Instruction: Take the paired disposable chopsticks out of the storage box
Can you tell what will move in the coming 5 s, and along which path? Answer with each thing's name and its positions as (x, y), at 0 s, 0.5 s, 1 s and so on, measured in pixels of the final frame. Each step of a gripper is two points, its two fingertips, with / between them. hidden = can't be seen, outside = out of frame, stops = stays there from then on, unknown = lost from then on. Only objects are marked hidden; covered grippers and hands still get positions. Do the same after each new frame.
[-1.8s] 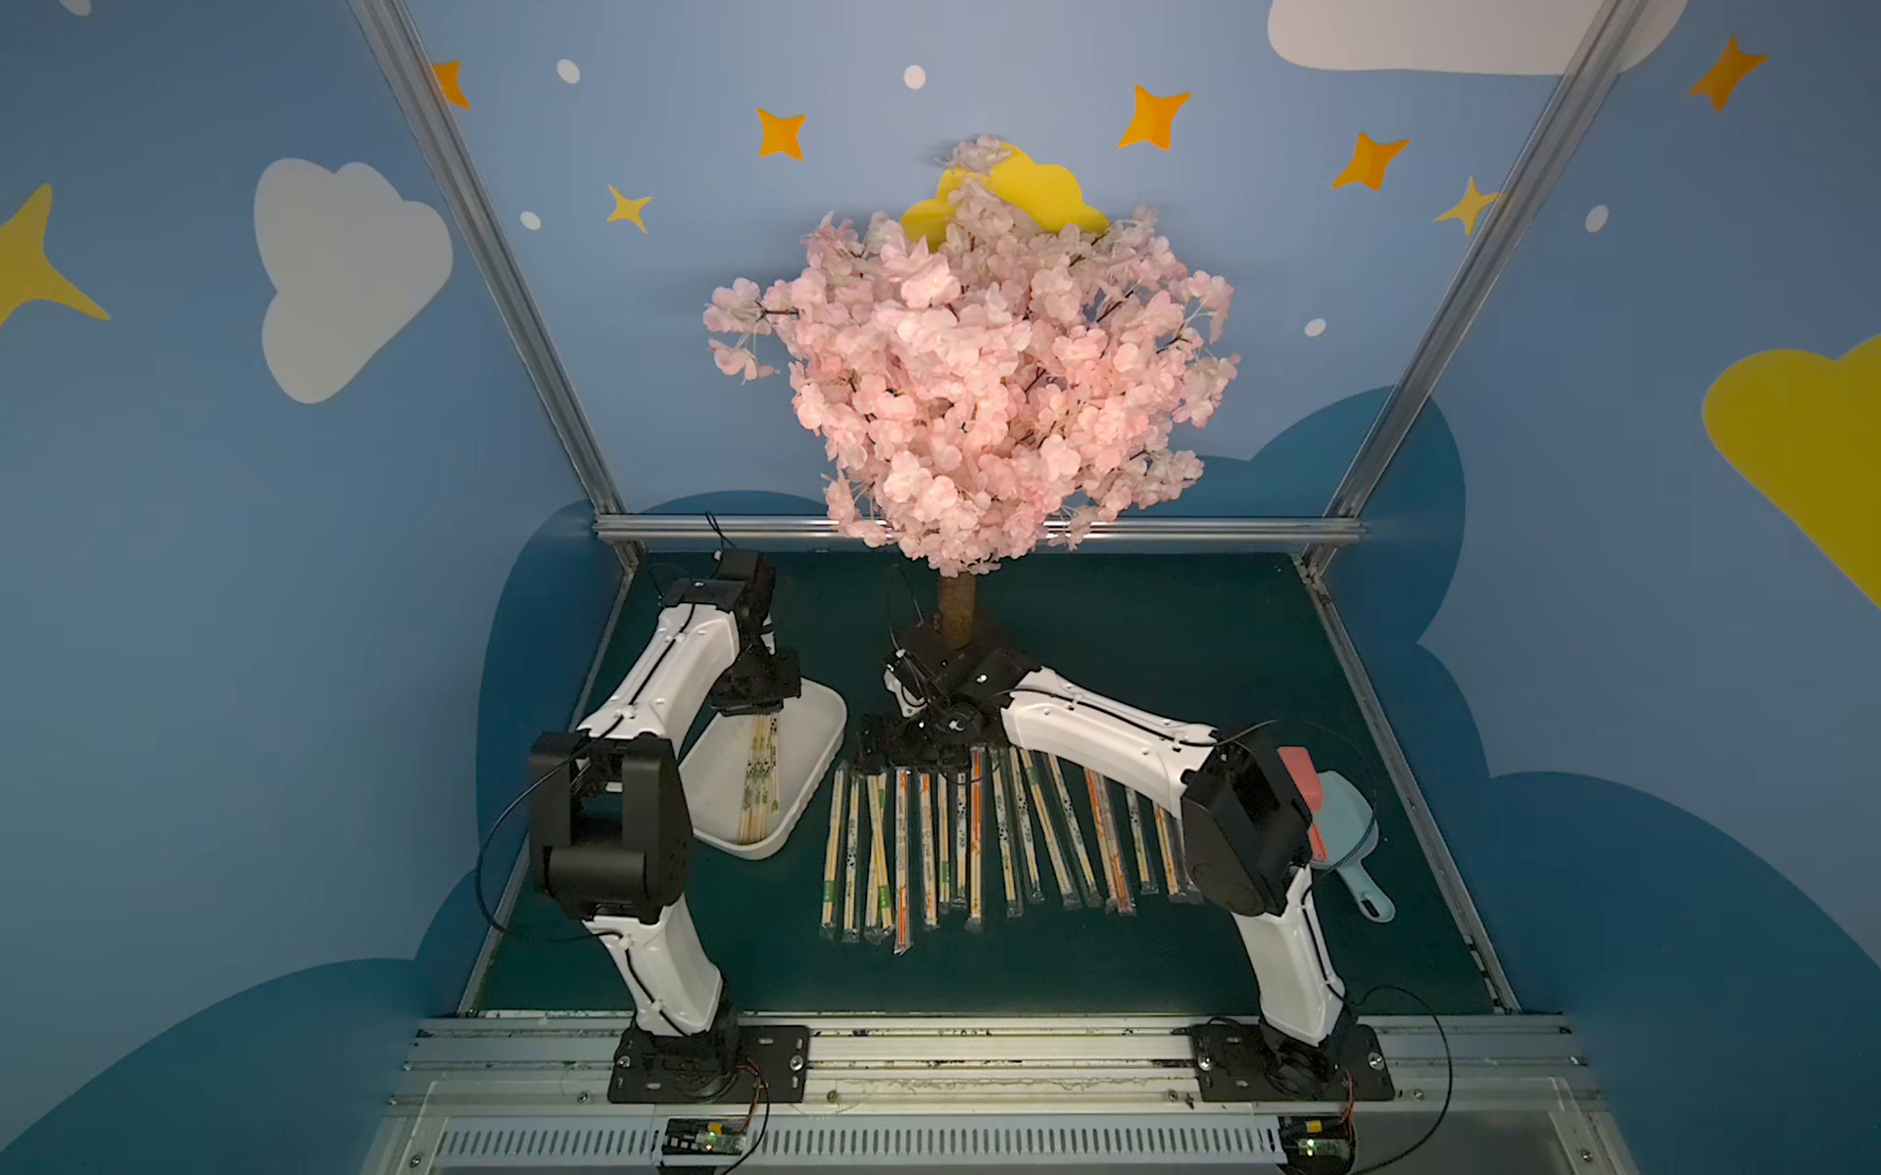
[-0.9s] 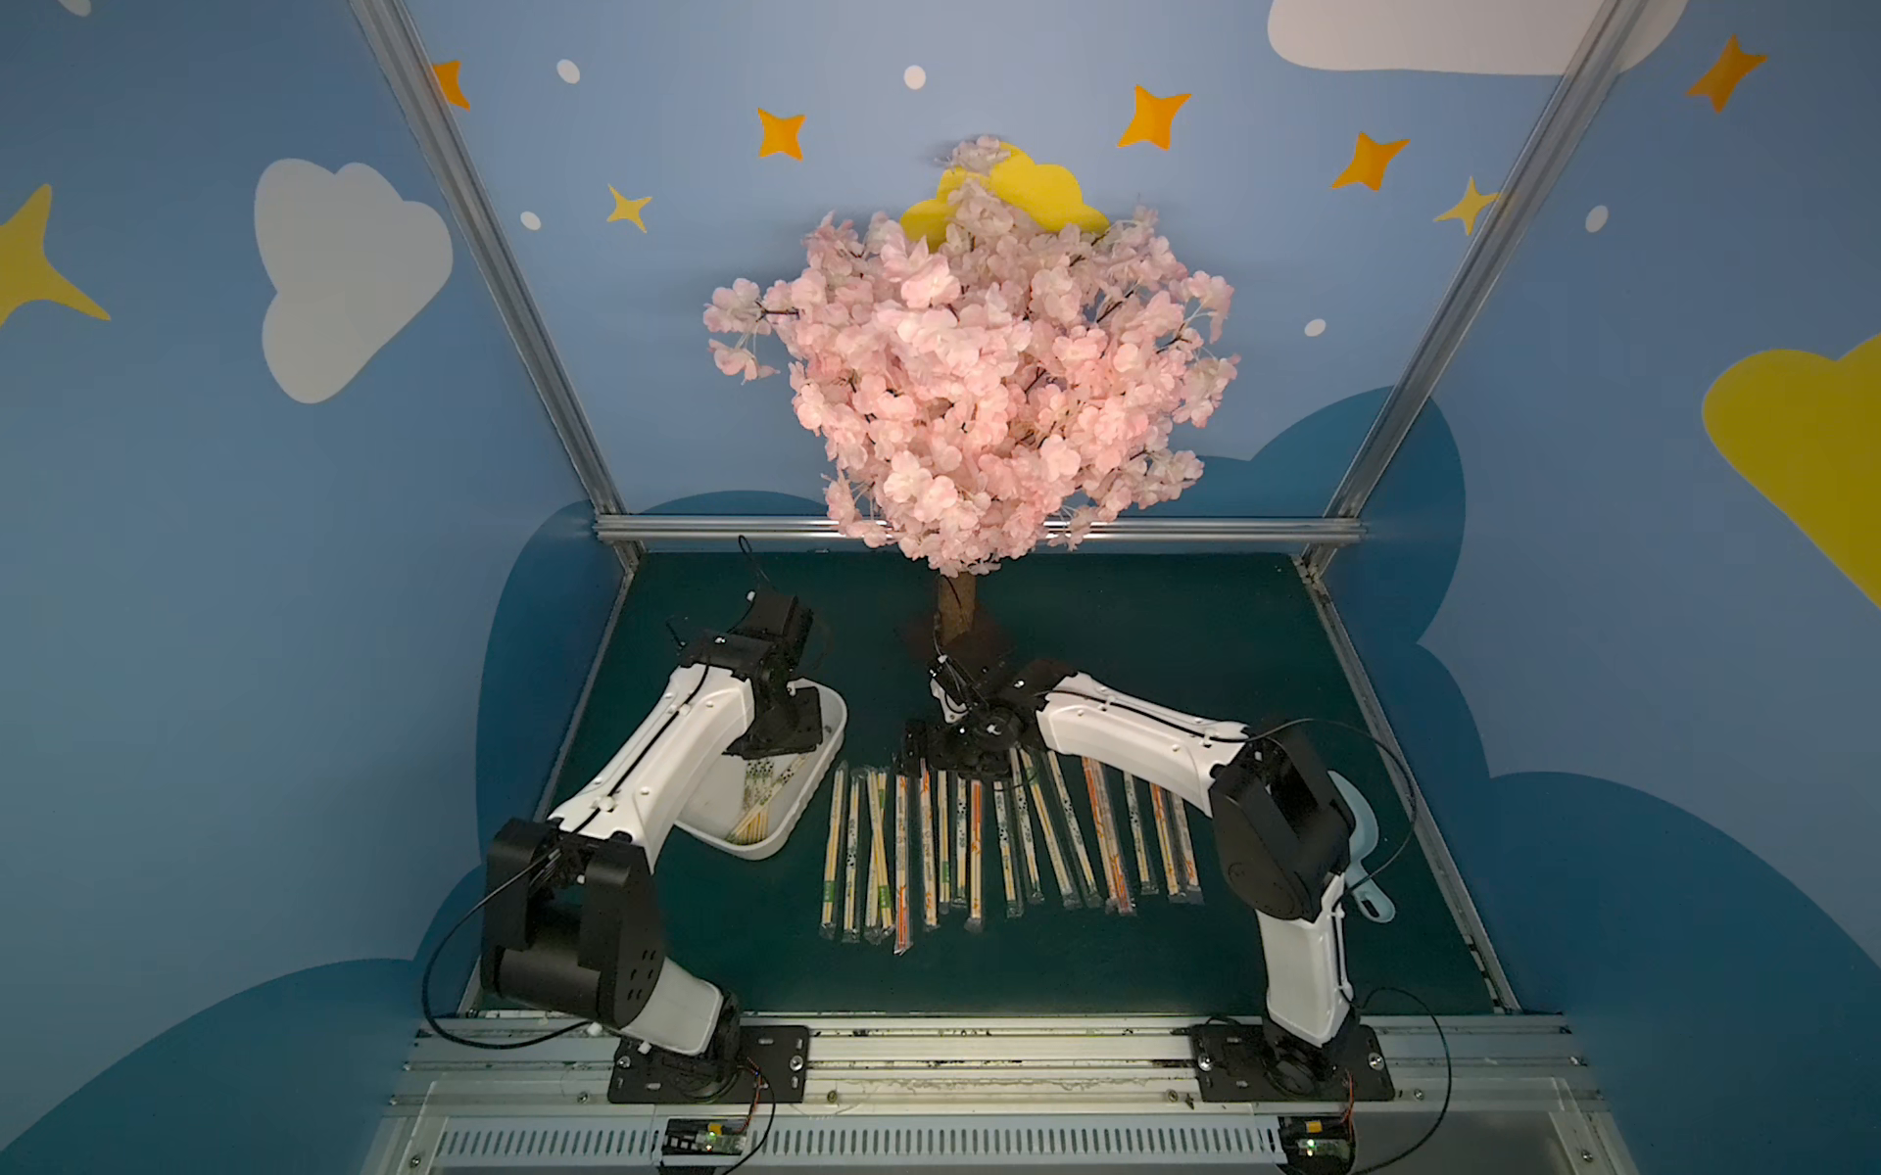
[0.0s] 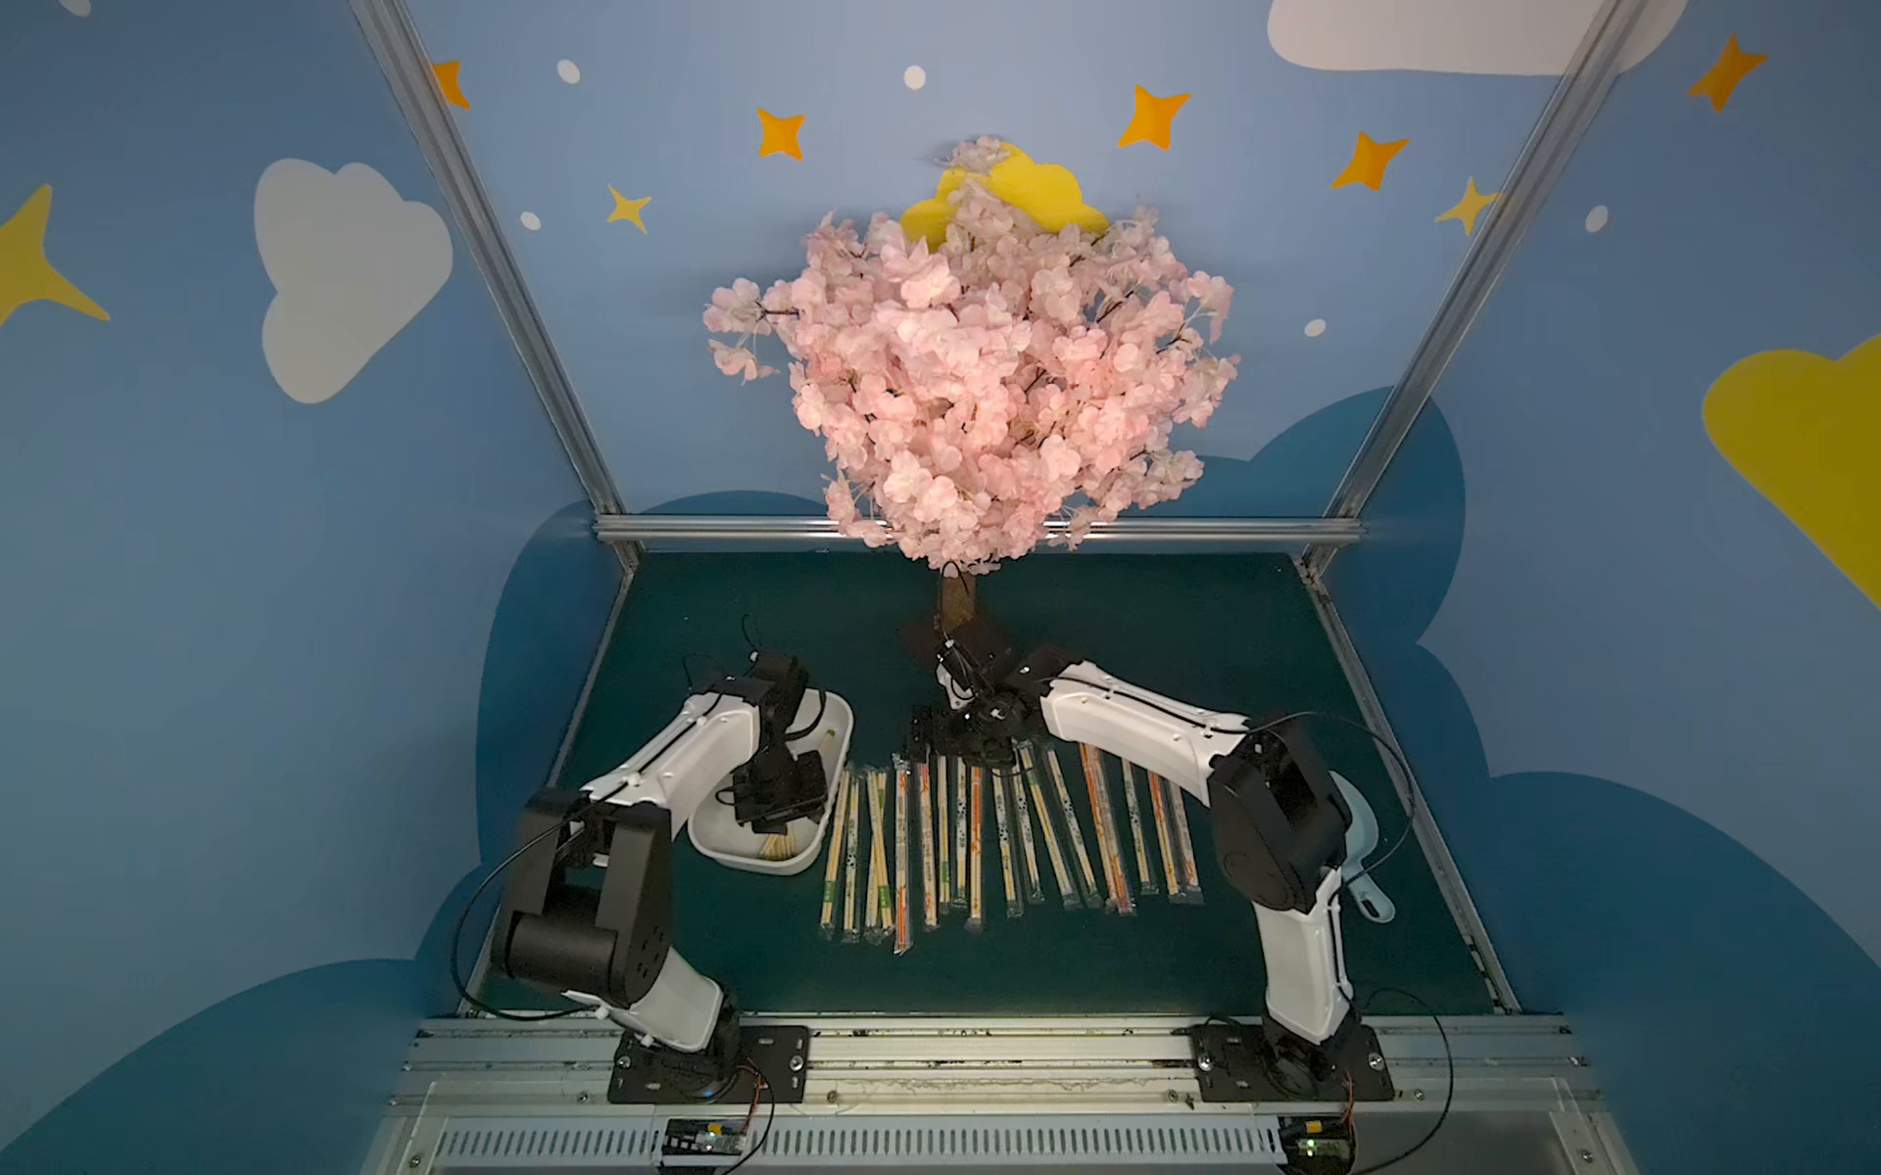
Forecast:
wrapped chopstick pair: (776, 784) (788, 787) (789, 787) (790, 787) (790, 785) (788, 775) (820, 755) (896, 805) (907, 828) (913, 841) (914, 843)
left gripper: (761, 828)/(794, 822) (773, 796)/(802, 787) (772, 777)/(795, 773) (781, 771)/(798, 769) (787, 764)/(798, 764) (782, 752)/(794, 752) (814, 746)/(826, 746) (888, 799)/(899, 799) (898, 809)/(910, 809) (900, 812)/(918, 812) (867, 775)/(888, 773)
right gripper: (908, 755)/(917, 711) (917, 758)/(926, 714) (910, 763)/(919, 719) (903, 768)/(911, 724) (896, 772)/(905, 728) (896, 767)/(905, 723) (923, 770)/(932, 728) (976, 793)/(985, 749) (978, 795)/(987, 749) (979, 796)/(988, 749) (965, 787)/(974, 741)

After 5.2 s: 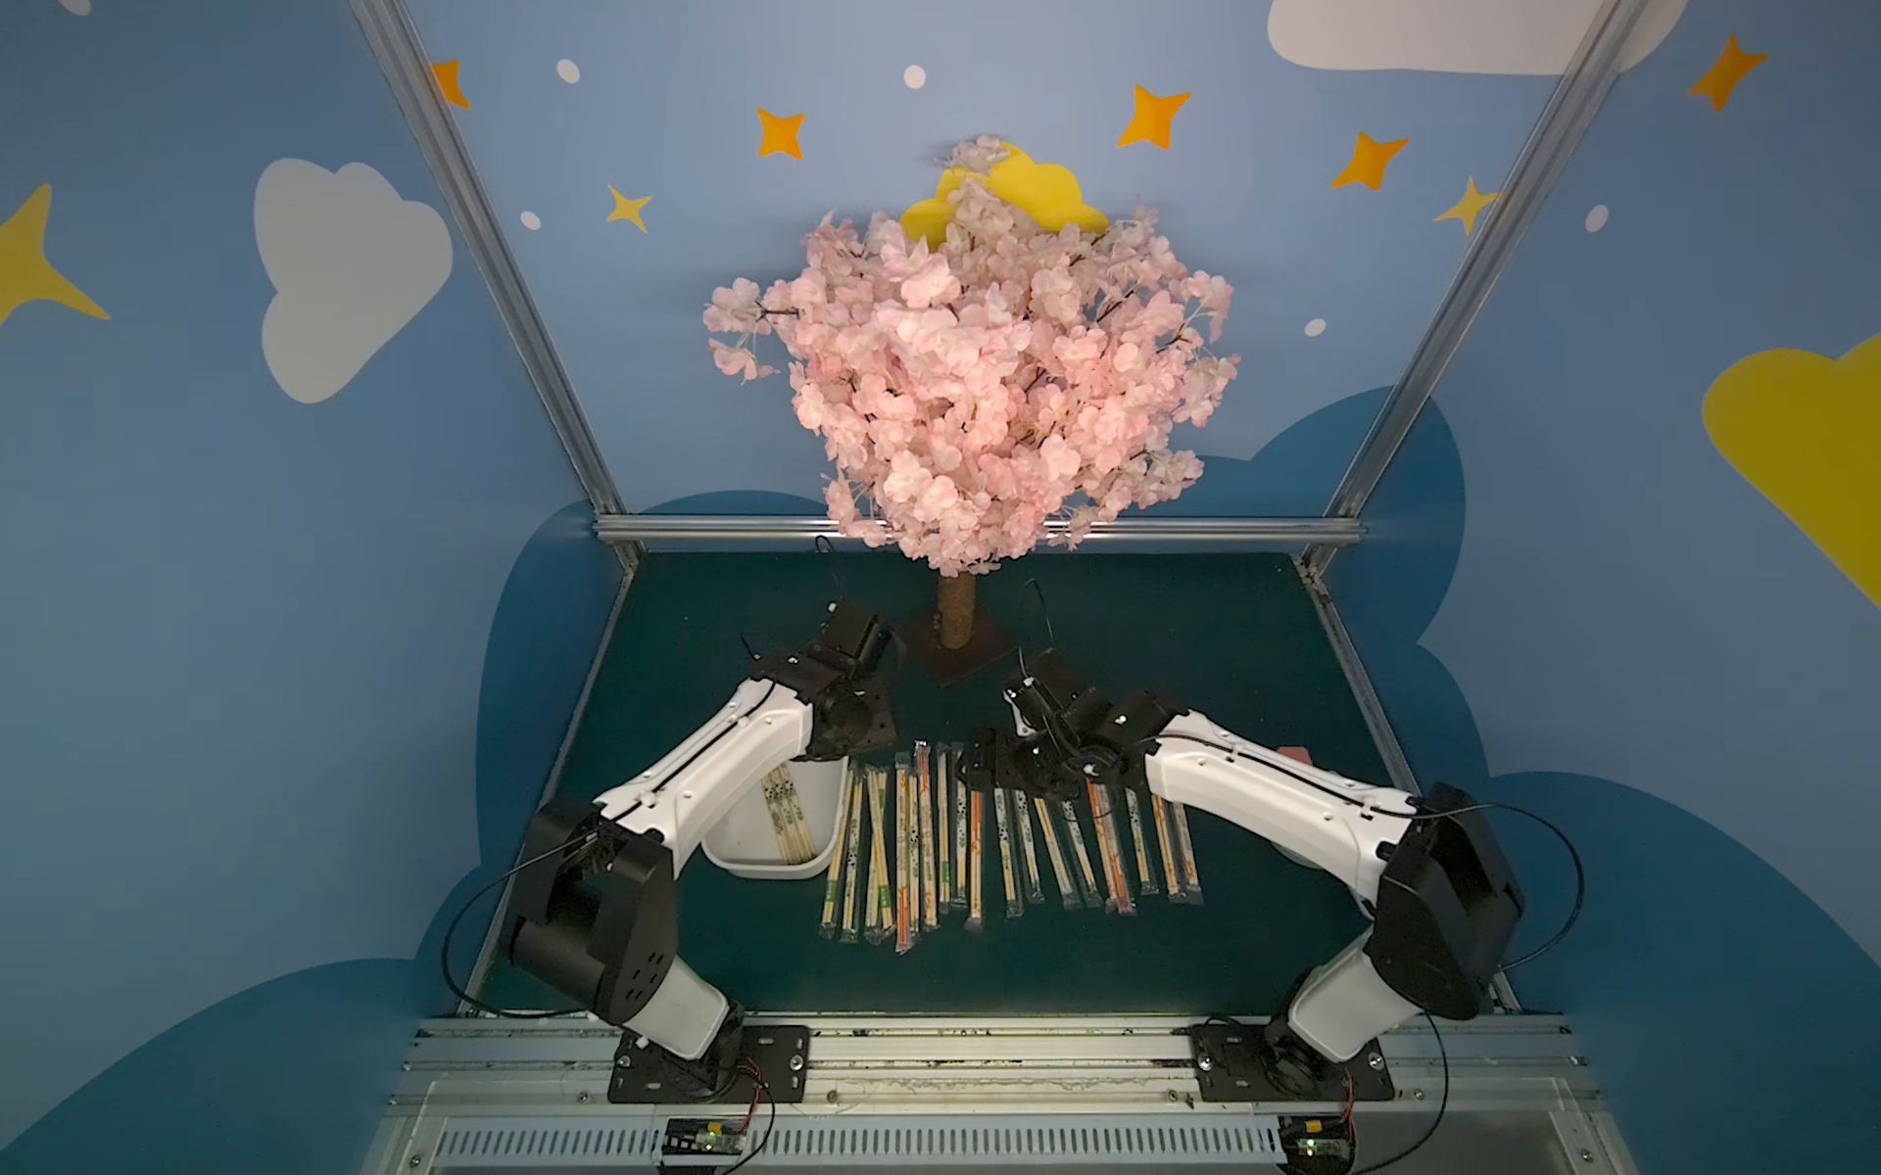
wrapped chopstick pair: (785, 790) (785, 790) (785, 790) (789, 790) (794, 787) (795, 781) (802, 768) (832, 746) (929, 795) (984, 824) (991, 832)
left gripper: (849, 755)/(870, 752) (771, 770)/(792, 764) (777, 783)/(797, 777) (783, 790)/(799, 784) (788, 787)/(796, 784) (788, 778)/(796, 775) (794, 761)/(803, 758) (826, 749)/(835, 746) (923, 790)/(932, 790) (976, 811)/(986, 811) (981, 817)/(995, 817)
right gripper: (958, 781)/(967, 737) (915, 773)/(924, 731) (908, 784)/(917, 740) (908, 784)/(917, 740) (908, 784)/(917, 740) (908, 784)/(917, 740) (915, 786)/(924, 742) (949, 793)/(958, 749) (1017, 802)/(1026, 755) (1056, 811)/(1065, 764) (1058, 811)/(1067, 764)

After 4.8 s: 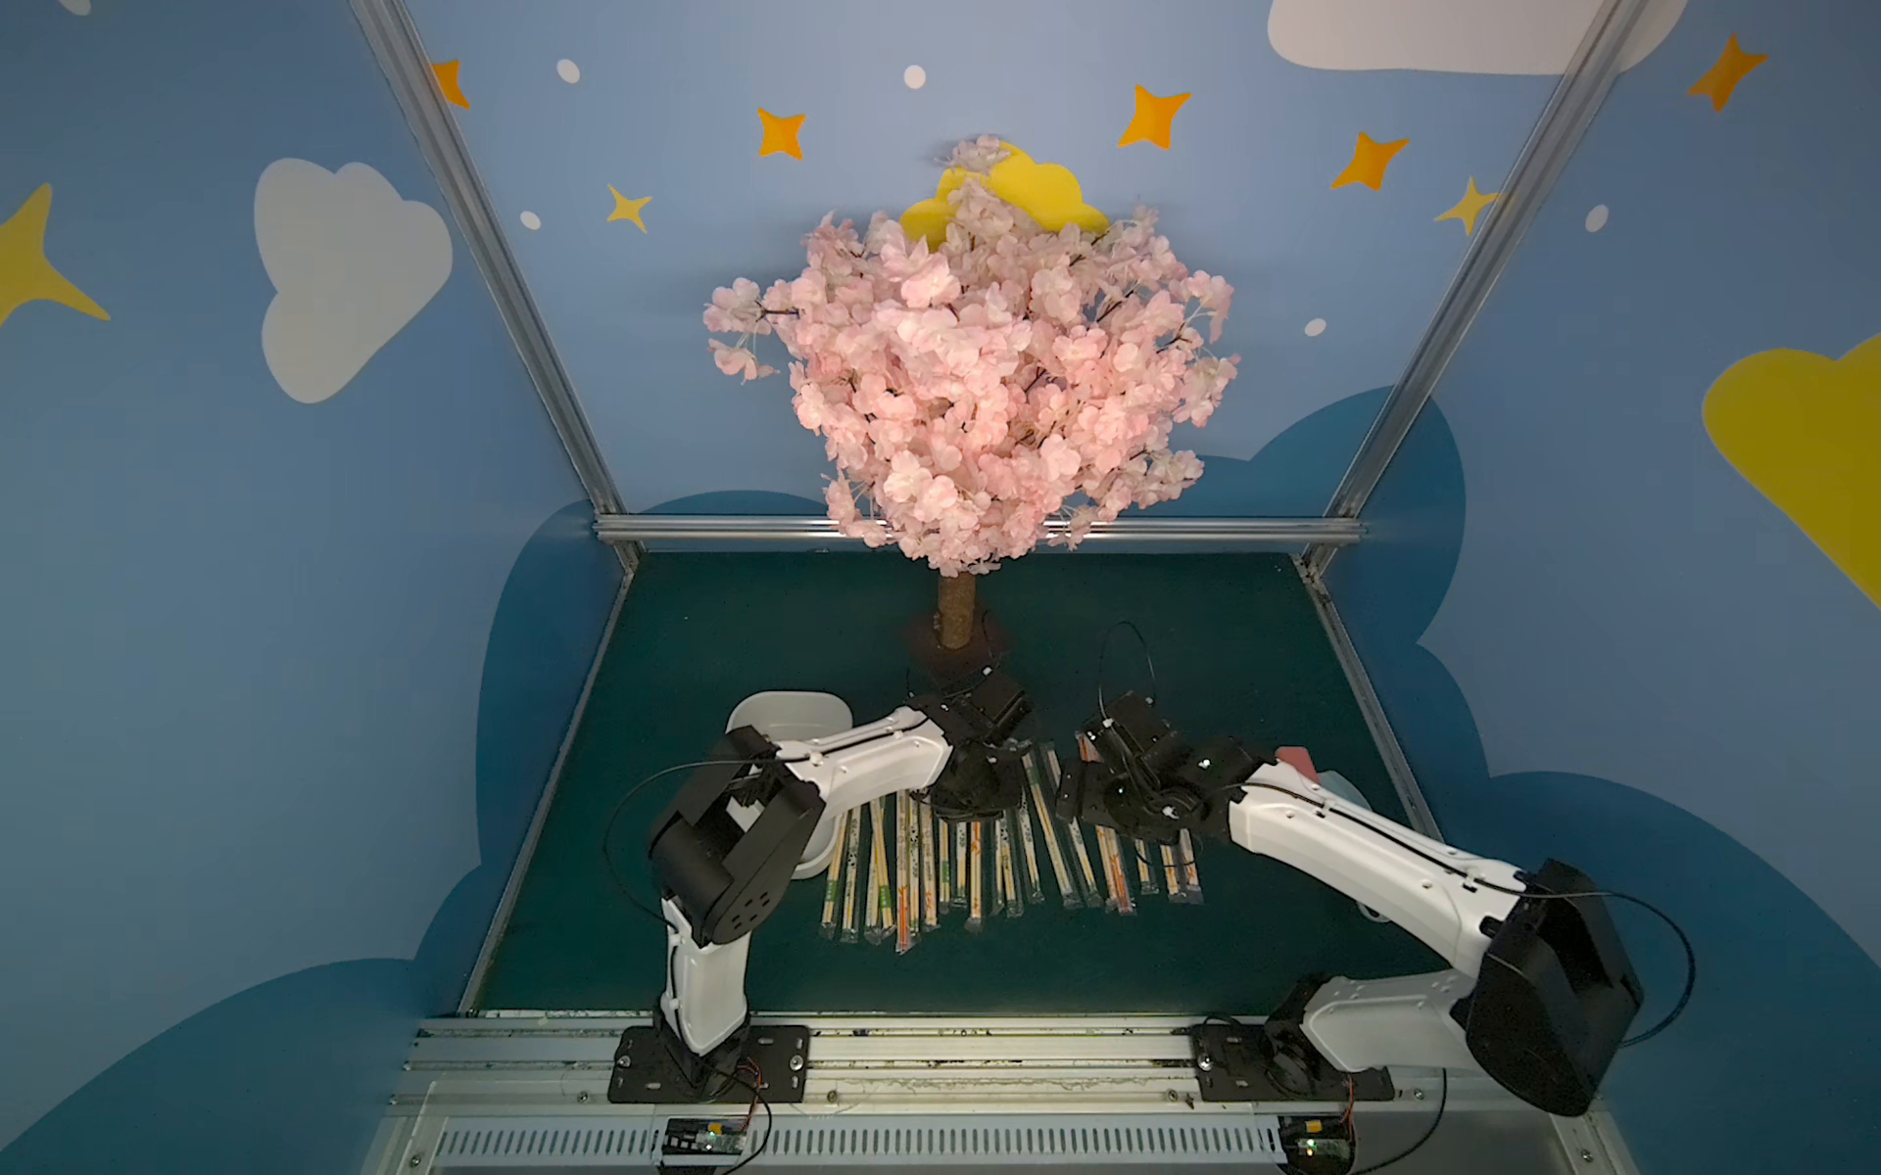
wrapped chopstick pair: hidden hidden (776, 793) (776, 793) (777, 793) (781, 793) (791, 790) (793, 787) (826, 790) (860, 793) (958, 806)
left gripper: (982, 817)/(993, 817) (979, 817)/(999, 817) (890, 752)/(911, 749) (786, 773)/(807, 767) (775, 794)/(796, 788) (775, 794)/(794, 789) (785, 787)/(794, 784) (787, 785)/(796, 782) (820, 789)/(829, 787) (854, 793)/(863, 792) (952, 796)/(961, 796)
right gripper: (1058, 811)/(1067, 764) (1058, 811)/(1067, 764) (1008, 790)/(1017, 746) (934, 785)/(943, 741) (926, 788)/(934, 744) (910, 789)/(916, 745) (893, 784)/(902, 740) (896, 784)/(905, 740) (933, 786)/(942, 742) (971, 787)/(980, 743) (1047, 800)/(1059, 753)

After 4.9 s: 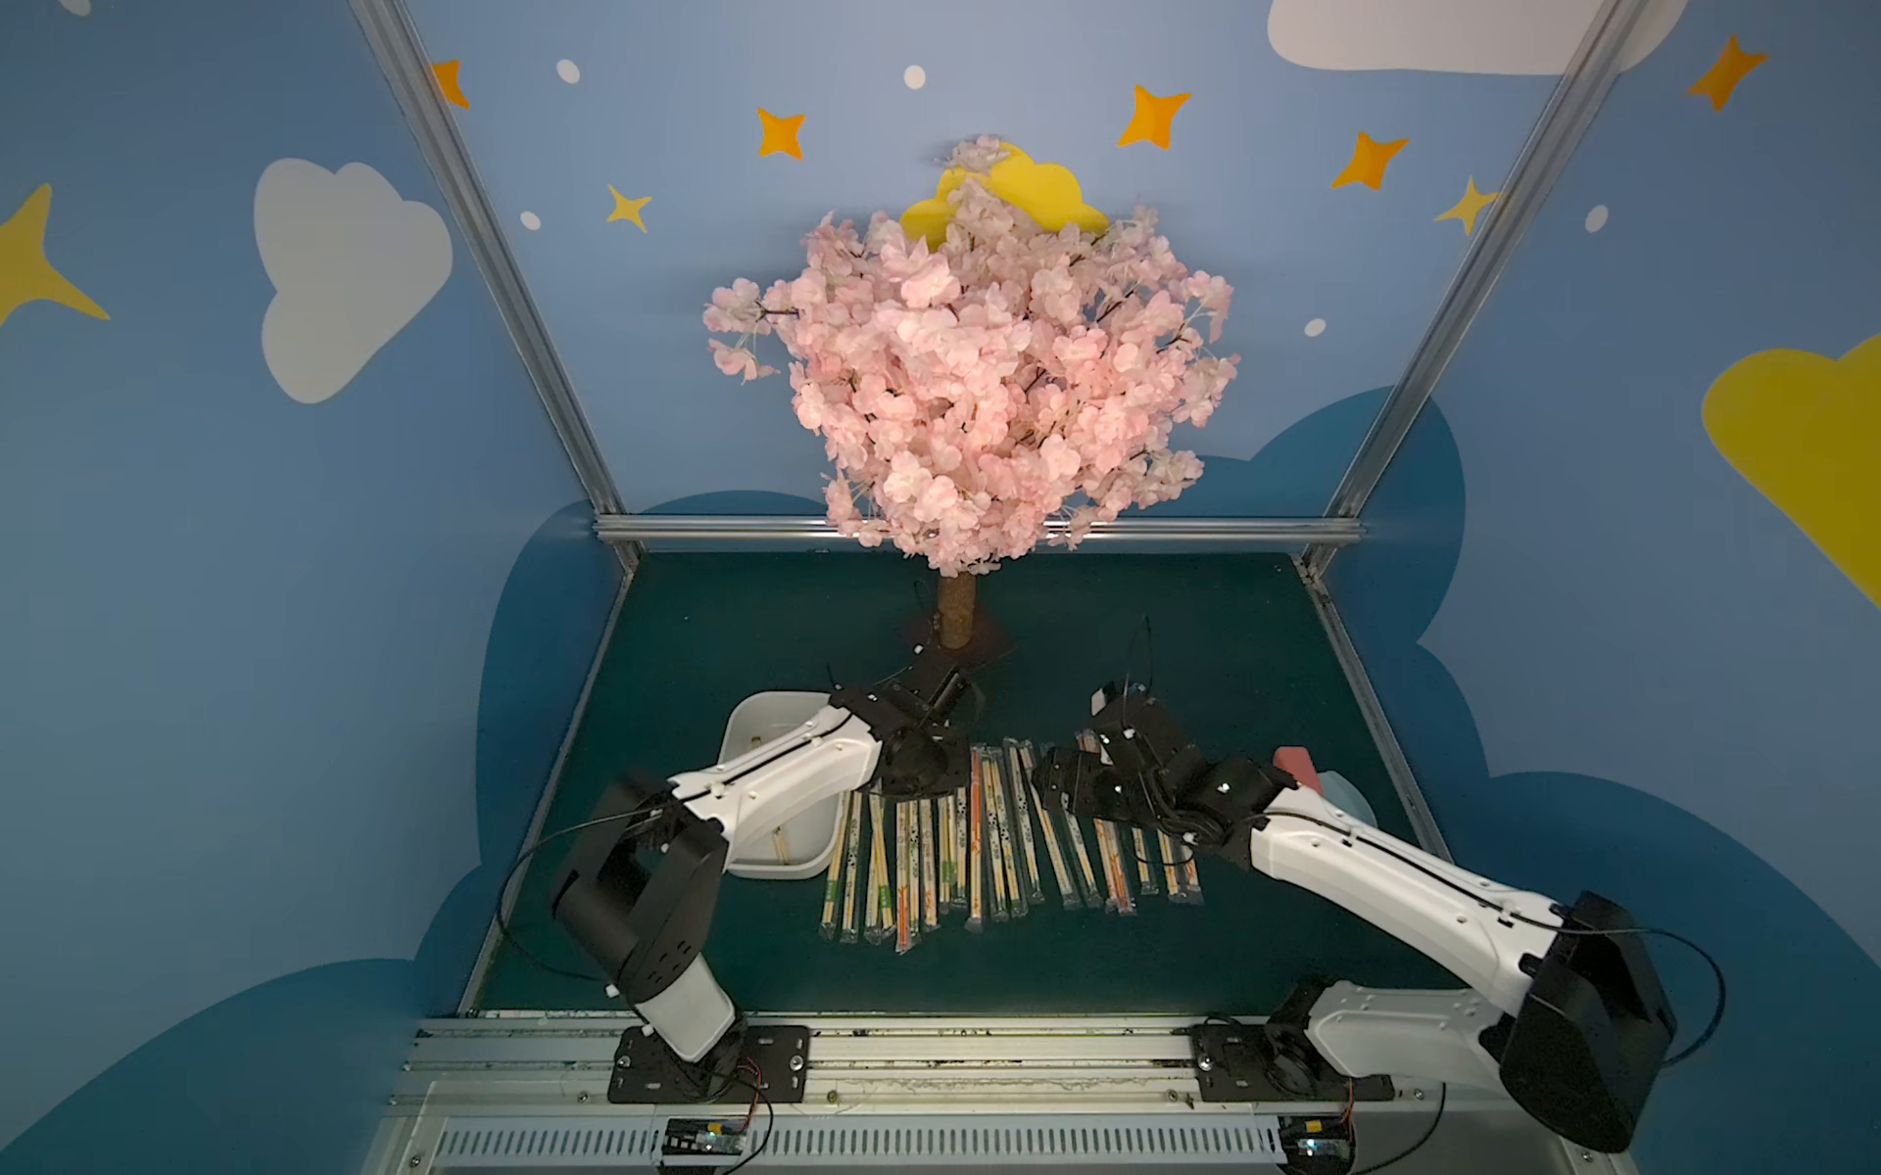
wrapped chopstick pair: (937, 805) (1014, 810) (1033, 818) stops
left gripper: (932, 796)/(940, 796) (1008, 796)/(1016, 796) (1025, 803)/(1036, 803) (1019, 798)/(1038, 795) (937, 761)/(958, 758) (811, 768)/(832, 763) (764, 798)/(786, 790) (761, 805)/(782, 796) (771, 800)/(782, 796) (771, 787)/(779, 784) (788, 767)/(796, 764)
right gripper: (1038, 799)/(1049, 752) (1074, 804)/(1086, 757) (1082, 805)/(1093, 758) (1082, 805)/(1093, 758) (1042, 798)/(1053, 751) (945, 780)/(954, 735) (904, 778)/(913, 734) (897, 778)/(906, 734) (896, 778)/(905, 734) (896, 778)/(905, 734) (912, 786)/(921, 742)

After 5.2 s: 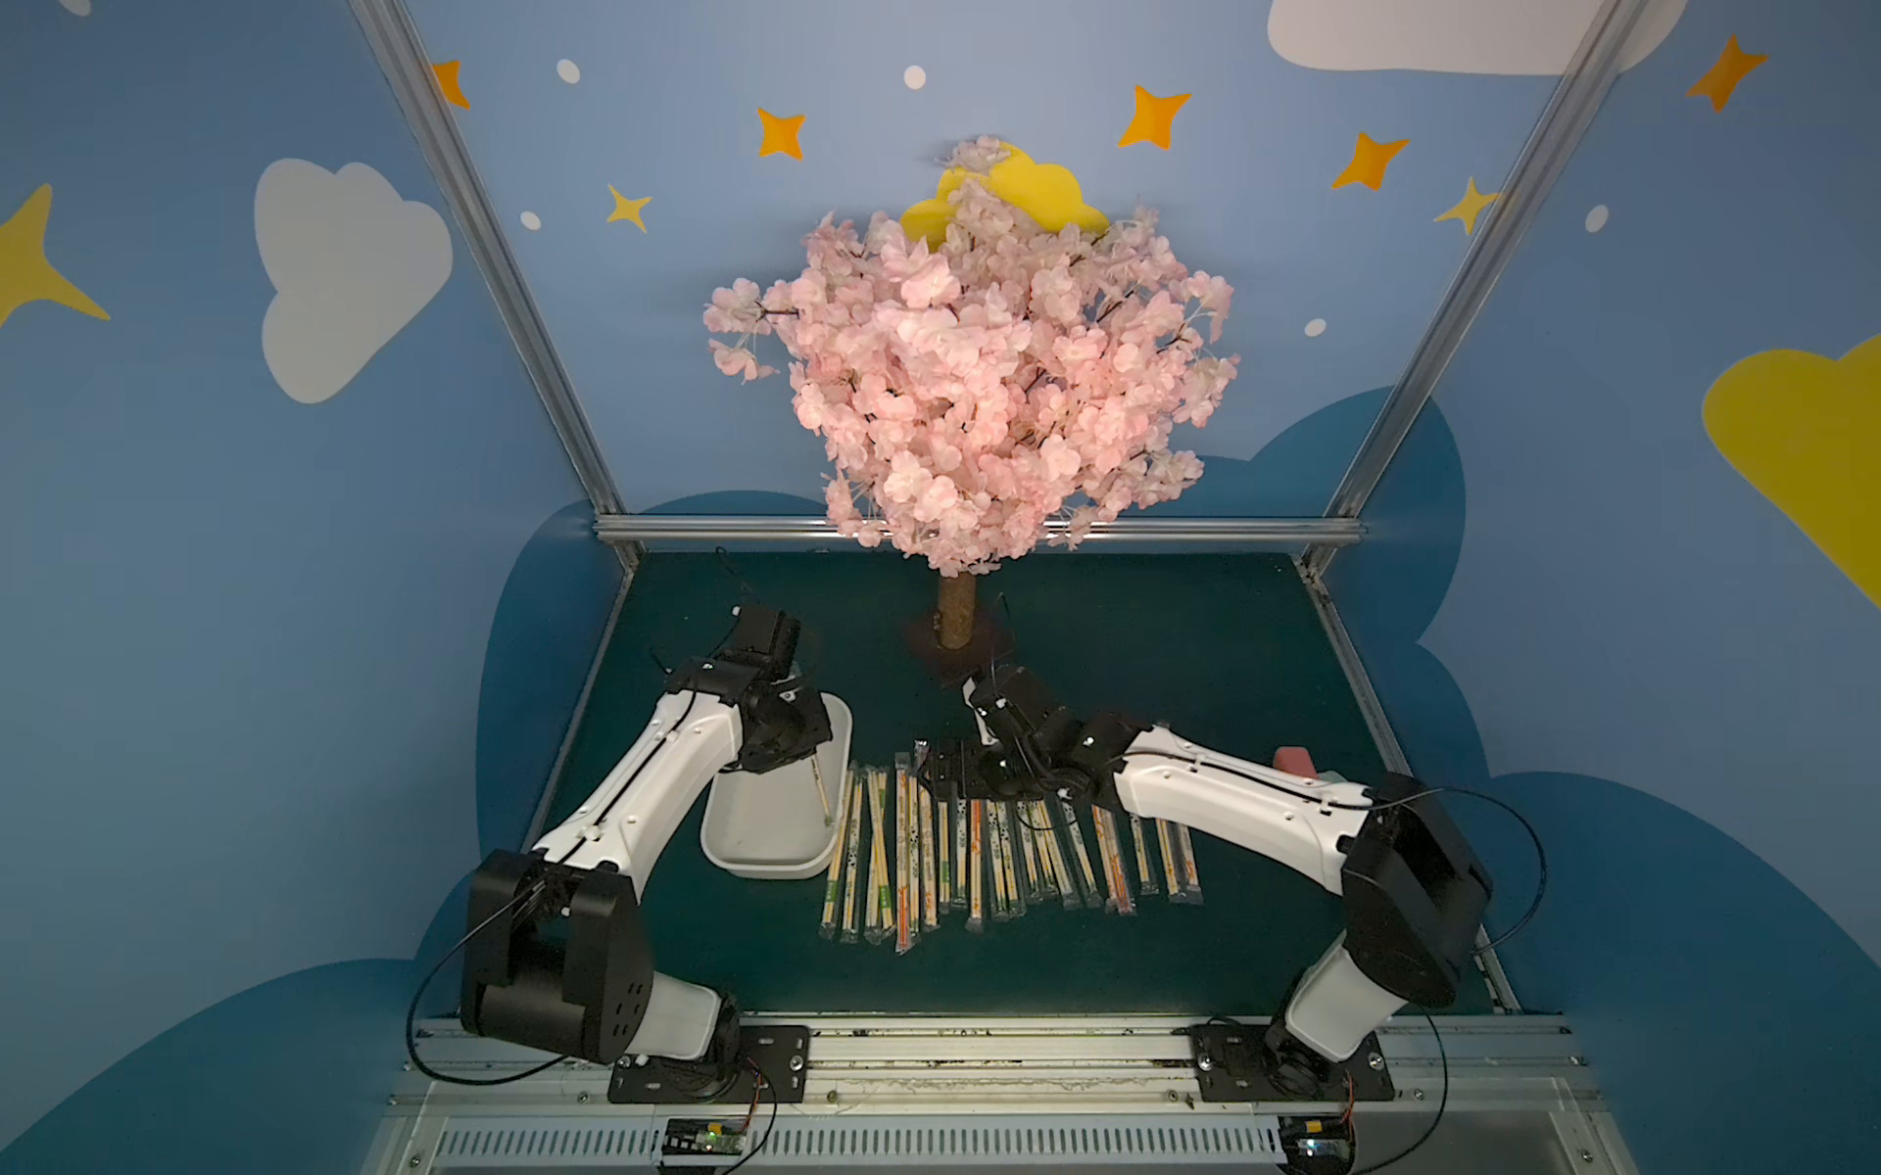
wrapped chopstick pair: (799, 752) (896, 781) (1023, 781) (1049, 793) (1076, 805) stops
left gripper: (796, 758)/(805, 755) (890, 784)/(899, 781) (1014, 781)/(1023, 778) (1039, 783)/(1052, 780) (1065, 784)/(1082, 781) (960, 747)/(967, 719) (779, 758)/(773, 702) (794, 781)/(794, 731) (808, 767)/(811, 714) stops
right gripper: (920, 790)/(929, 746) (964, 799)/(973, 752) (1067, 778)/(1079, 731) (1094, 773)/(1108, 726) (1120, 768)/(1137, 721) (1163, 717)/(1181, 674) (1226, 693)/(1246, 652) (1228, 773)/(1231, 728) (1202, 761)/(1202, 711) stops

